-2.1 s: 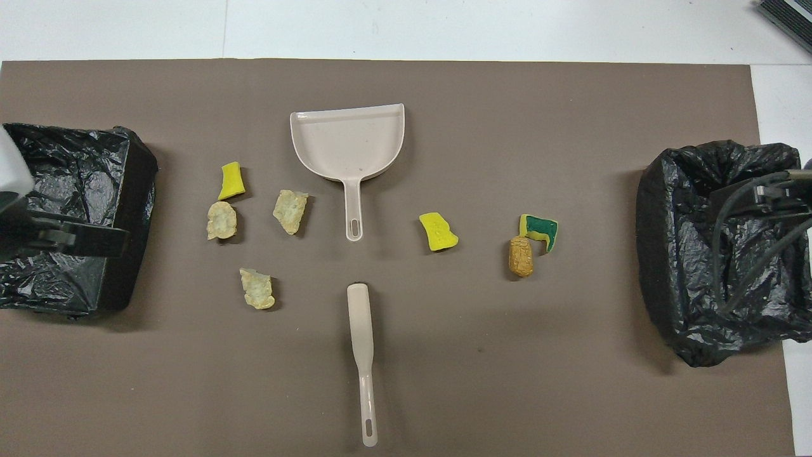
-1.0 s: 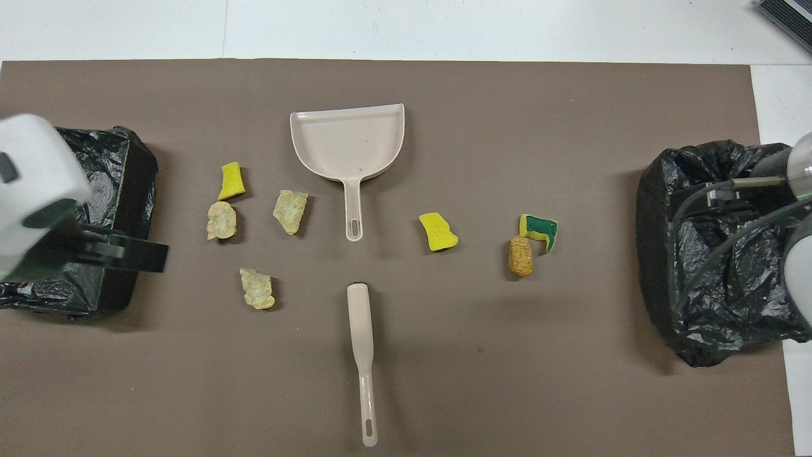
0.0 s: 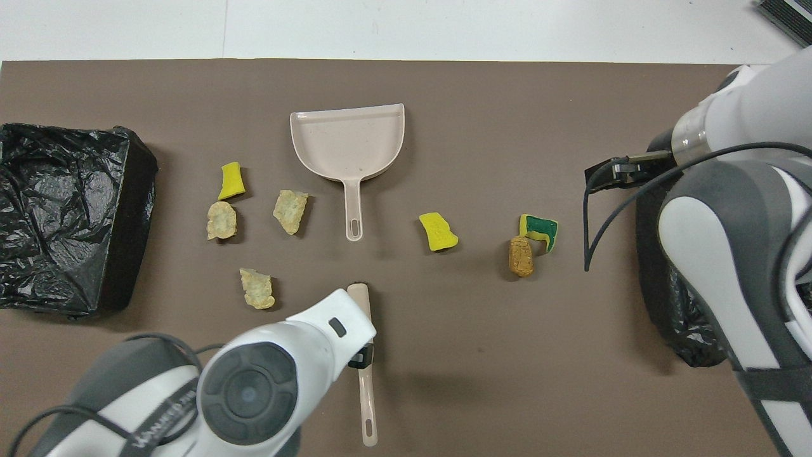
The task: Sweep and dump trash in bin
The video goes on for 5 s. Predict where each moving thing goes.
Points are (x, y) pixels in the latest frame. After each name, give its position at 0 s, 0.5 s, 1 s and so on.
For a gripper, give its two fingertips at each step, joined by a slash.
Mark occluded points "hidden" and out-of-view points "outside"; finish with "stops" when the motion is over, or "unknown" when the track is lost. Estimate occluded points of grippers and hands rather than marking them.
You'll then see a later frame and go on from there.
beige dustpan: (349, 152) (349, 152) (349, 152) (349, 152) (349, 152) (354, 147) (362, 138) (369, 143) (380, 189) (380, 217) (376, 219)
beige hand brush: (363, 359) (363, 359) (363, 359) (353, 355) (290, 321) (221, 274) (199, 251) (189, 239) (199, 241) (231, 245) (267, 255)
small yellow sponge scrap: (231, 180) (231, 180) (231, 180) (231, 180) (231, 180) (231, 180) (231, 180) (231, 180) (235, 180) (255, 181) (292, 187)
pale rounded food scrap: (221, 221) (221, 221) (221, 221) (221, 221) (221, 221) (221, 221) (221, 221) (218, 221) (219, 222) (249, 225) (286, 232)
pale wedge-shaped food scrap: (291, 211) (291, 211) (291, 211) (291, 211) (291, 211) (291, 211) (291, 211) (291, 211) (291, 211) (291, 211) (315, 220)
robot's left gripper: (373, 373)/(321, 368) (387, 401)/(343, 399) (372, 394)/(358, 393) (341, 380)/(327, 380) (265, 344)/(250, 343) (208, 290)/(193, 291) (196, 271)/(181, 273) (192, 270)/(178, 272) (208, 273)/(194, 275) (247, 280)/(234, 280) (308, 299)/(295, 297)
robot's right gripper: (610, 173)/(556, 177) (520, 181)/(468, 181) (441, 195)/(390, 189) (394, 205)/(346, 200) (383, 208)/(337, 204) (371, 207)/(350, 206) (374, 187)/(357, 187) (415, 186)/(398, 192) (444, 211)/(435, 225) (439, 218)/(435, 234) (437, 218)/(435, 234)

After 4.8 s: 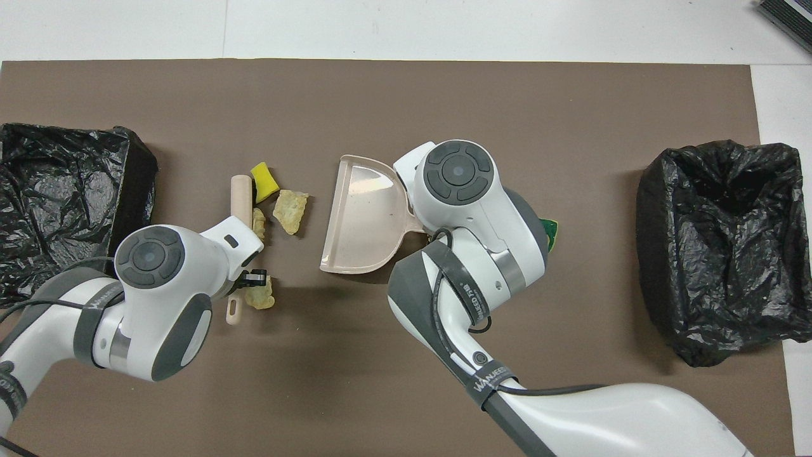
beige dustpan: (378, 218) (374, 220) (374, 226) (374, 232) (374, 232) (374, 232) (374, 232) (375, 233) (386, 231) (397, 225) (465, 204)
beige hand brush: (239, 246) (301, 265) (315, 287) (256, 304) (226, 322) (265, 305) (299, 291) (330, 291) (344, 296) (327, 299) (324, 309)
small yellow sponge scrap: (264, 182) (328, 194) (367, 204) (369, 208) (369, 208) (369, 208) (369, 208) (370, 210) (381, 208) (390, 201) (457, 180)
pale rounded food scrap: (258, 225) (322, 242) (364, 259) (367, 264) (367, 264) (367, 264) (367, 264) (369, 266) (384, 264) (395, 260) (461, 243)
pale wedge-shaped food scrap: (291, 211) (346, 230) (387, 240) (390, 244) (390, 244) (390, 244) (390, 244) (392, 245) (404, 241) (415, 234) (484, 215)
pale food scrap with orange-striped side: (258, 288) hidden (258, 288) hidden (262, 285) (286, 270) (307, 252) (338, 239) (369, 237) (373, 235) (437, 215)
robot's left gripper: (279, 288)/(266, 287) (335, 310)/(322, 308) (319, 321)/(305, 320) (277, 334)/(263, 340) (244, 356)/(231, 365) (281, 345)/(269, 354) (331, 311)/(320, 318) (363, 325)/(351, 328) (352, 330)/(338, 332) (335, 335)/(320, 337) (341, 364)/(327, 365)
robot's right gripper: (437, 218)/(434, 234) (438, 218)/(436, 235) (439, 223)/(438, 240) (443, 223)/(442, 239) (443, 223)/(442, 239) (443, 223)/(442, 239) (443, 223)/(442, 239) (445, 227)/(445, 243) (466, 215)/(466, 230) (497, 205)/(498, 222) (589, 180)/(590, 198)

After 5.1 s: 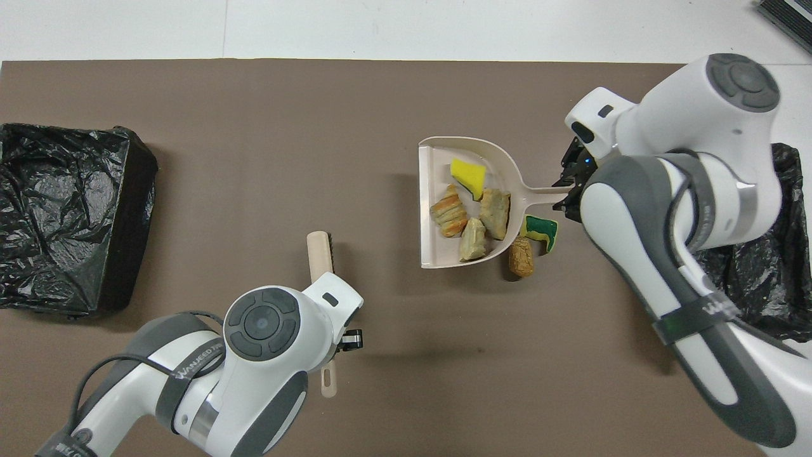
beige dustpan: (476, 201) (626, 188) (735, 228) (790, 250) (782, 243) (811, 222) (811, 226) (811, 219) (707, 196) (635, 178) (559, 171)
beige hand brush: (324, 311) (368, 383) (373, 386) stops
small yellow sponge scrap: (468, 176) (616, 162) (726, 196) (780, 216) (750, 215) (710, 223) (710, 223) (710, 223) hidden (710, 223) hidden
pale rounded food scrap: (472, 240) (621, 229) (738, 266) (796, 287) (768, 277) (690, 250) (690, 250) (690, 250) (690, 250) (690, 250) hidden
pale wedge-shaped food scrap: (495, 212) (643, 201) (756, 230) (809, 247) (785, 246) (724, 263) (724, 263) (724, 263) (724, 263) (724, 263) hidden
pale food scrap with orange-striped side: (448, 212) (595, 198) (705, 235) (761, 255) (738, 258) (705, 292) (705, 292) (705, 292) (705, 292) (705, 292) hidden
robot's left gripper: (345, 373)/(331, 374) (379, 422)/(365, 423) (384, 426)/(370, 427) (388, 423)/(362, 423) (373, 337)/(320, 334) (230, 240)/(160, 225) (92, 224)/(8, 207) (66, 211)/outside (49, 207)/outside (39, 206)/outside (37, 203)/outside
robot's right gripper: (602, 178)/(604, 196) (722, 179)/(724, 197) outside outside outside outside outside outside (799, 210)/(790, 231) (678, 235)/(658, 245) (536, 232)/(518, 235)

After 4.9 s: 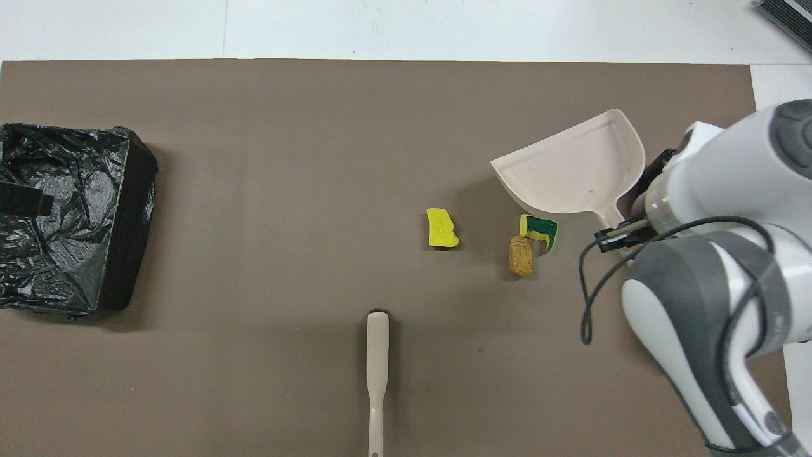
beige dustpan: (579, 170) (449, 174) (387, 184) (365, 181) stops
robot's left gripper: (38, 203)/outside (35, 207)/outside (35, 207)/outside (35, 207)/outside (36, 211)/outside (60, 207)/outside (231, 194)/(161, 181) (352, 212)/(298, 202) (374, 231)/(327, 222) (367, 239)/(327, 230) (354, 238)/(339, 233)
robot's right gripper: (555, 233)/(536, 236) (451, 233)/(433, 233) (371, 236)/(354, 234) (370, 233)/(337, 228) (399, 248)/(348, 243) (424, 317)/(371, 319) (419, 388)/(367, 390) (407, 417)/(365, 418) (396, 423)/(370, 422) (382, 430)/(368, 430) (409, 415)/(394, 415)

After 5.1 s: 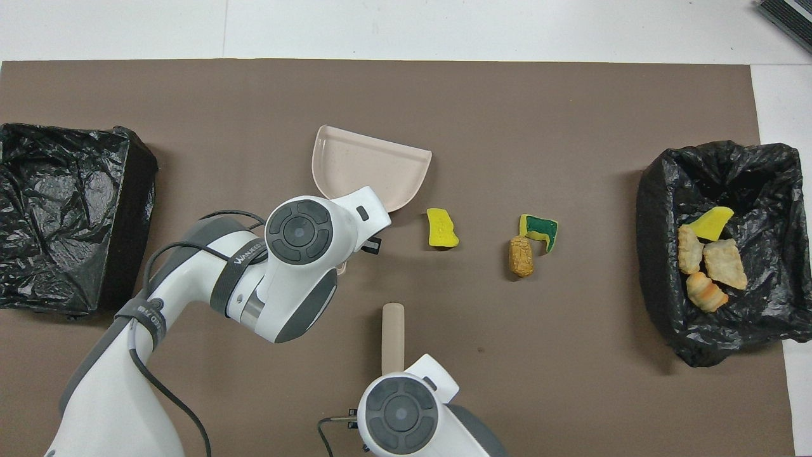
beige dustpan: (367, 179) (349, 165) (326, 184) (320, 214) (322, 217) (332, 220) stops
beige hand brush: (392, 385) (478, 318) (530, 288) (581, 271) (603, 263) (563, 269) (505, 266) (430, 261) (378, 275) (410, 279) (449, 283)
yellow sponge scrap: (441, 228) (441, 228) (441, 228) (441, 228) (441, 228) (441, 228) (441, 228) (380, 229) (326, 243) (325, 246) (324, 250)
green and yellow sponge scrap: (539, 231) (539, 231) (539, 231) (539, 231) (539, 231) (527, 231) (483, 227) (407, 218) (347, 225) (345, 231) (344, 234)
brown nugget: (520, 256) (520, 256) (520, 256) (520, 256) (520, 256) (520, 256) (482, 252) (425, 259) hidden hidden (431, 289)
robot's left gripper: (352, 237)/(337, 232) (312, 223)/(298, 214) (249, 224)/(241, 209) (248, 240)/(245, 224) (251, 236)/(248, 220) (260, 238)/(258, 223) (260, 239)/(258, 224) (260, 240)/(258, 224) (260, 239)/(257, 224) (259, 239)/(257, 224) (253, 240)/(253, 224)
robot's right gripper: (425, 407)/(410, 406) (487, 353)/(472, 351) (550, 311)/(536, 311) (598, 298)/(583, 299) (620, 289)/(606, 290) (575, 298)/(562, 298) (493, 294)/(481, 292) (428, 289)/(416, 287) (374, 309)/(360, 309) (423, 313)/(408, 313) (496, 329)/(482, 329)

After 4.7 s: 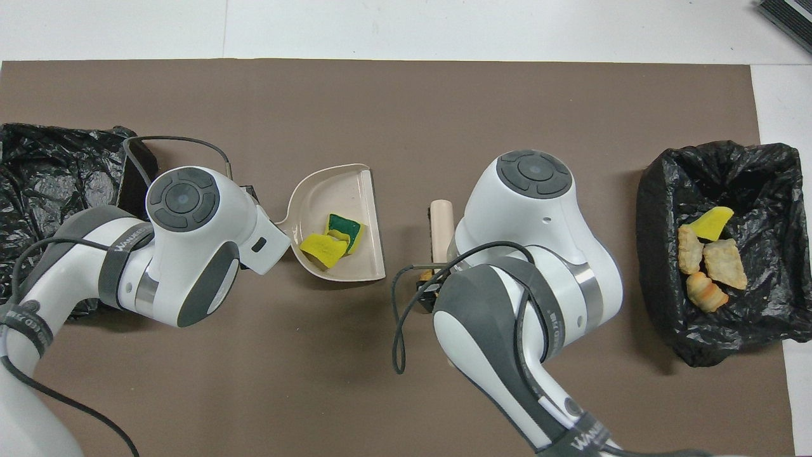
beige dustpan: (331, 225) (331, 226) (329, 254) (329, 270) (330, 274) (321, 269) (284, 252) (174, 219) (33, 195) (9, 204) (0, 209)
beige hand brush: (445, 282) (452, 283) (484, 328) (459, 334) (393, 314) (392, 304) (424, 308) (410, 335) (381, 372) stops
yellow sponge scrap: (324, 249) (324, 250) (318, 276) (317, 291) (316, 295) (307, 291) (271, 276) (163, 247) (29, 232) hidden hidden
green and yellow sponge scrap: (344, 234) (344, 235) (341, 262) (340, 277) (337, 282) (329, 277) (297, 261) (192, 229) (55, 207) hidden hidden
brown nugget: (431, 289) (431, 289) (431, 289) (421, 287) (363, 264) (317, 243) (276, 225) (165, 193) (16, 172) hidden hidden
robot's left gripper: (258, 239)/(256, 223) (251, 247)/(252, 232) (252, 269)/(254, 254) (252, 273)/(254, 257) (252, 273)/(254, 257) (249, 272)/(251, 256) (203, 249)/(205, 233) (74, 231)/(74, 212) outside outside outside
robot's right gripper: (463, 316)/(448, 315) (508, 345)/(494, 345) (496, 381)/(482, 380) (437, 355)/(424, 355) (374, 341)/(361, 341) (407, 336)/(393, 336) (446, 339)/(432, 341) (428, 365)/(414, 367) (390, 410)/(376, 411) (398, 406)/(373, 407) (423, 382)/(367, 384)

